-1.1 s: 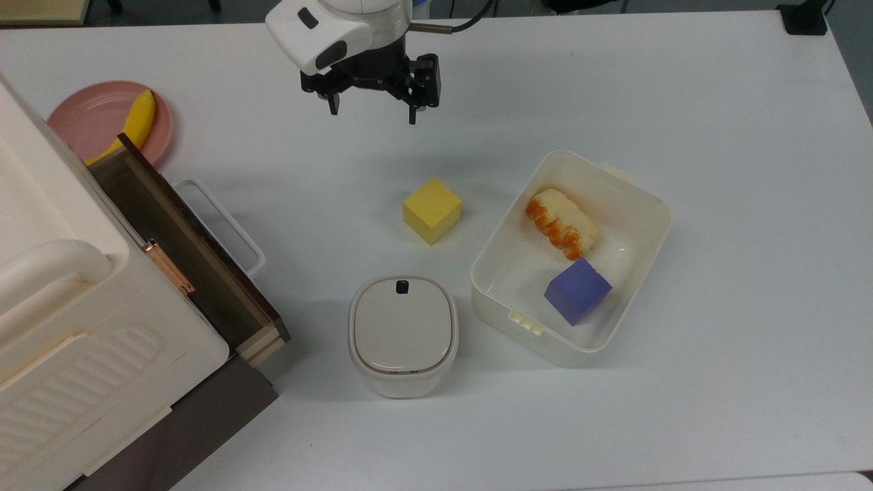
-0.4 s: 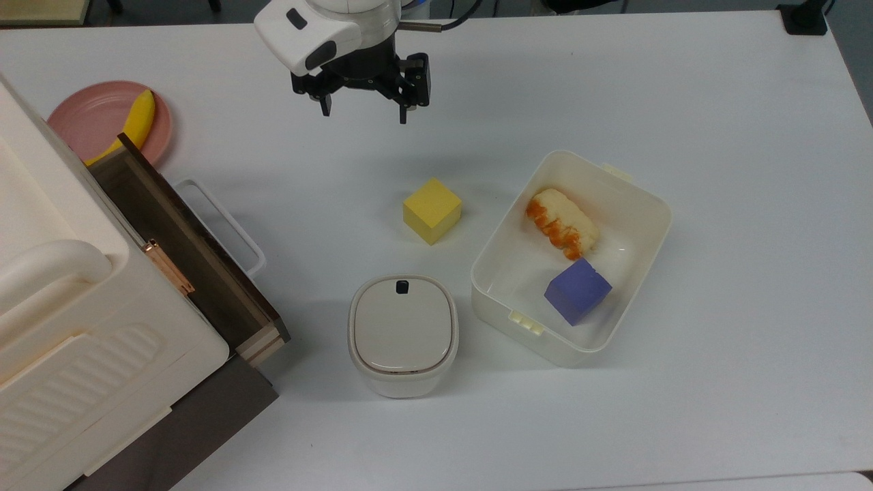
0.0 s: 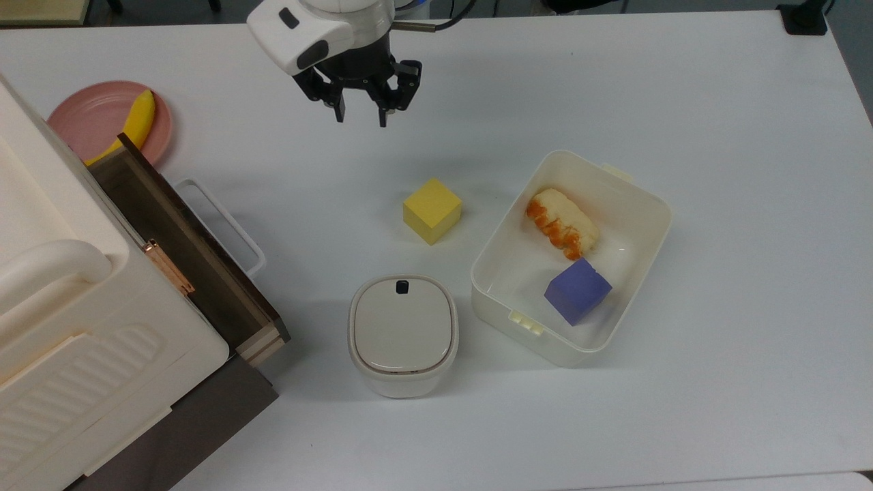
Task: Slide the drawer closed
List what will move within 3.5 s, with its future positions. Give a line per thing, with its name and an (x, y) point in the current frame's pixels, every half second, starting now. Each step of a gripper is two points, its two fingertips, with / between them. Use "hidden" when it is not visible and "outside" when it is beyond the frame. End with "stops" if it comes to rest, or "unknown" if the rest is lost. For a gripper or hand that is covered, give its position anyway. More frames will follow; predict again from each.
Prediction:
dark brown drawer with white handle: (186, 256) (186, 256) (186, 256) (176, 261) (153, 276) (142, 282) stops
gripper: (342, 117)/(385, 121) (330, 140)/(332, 140) (305, 194)/(306, 195) (259, 243)/(260, 243) (208, 272)/(209, 273) (210, 263)/(211, 264) (278, 159)/(312, 162) (311, 124)/(385, 122)

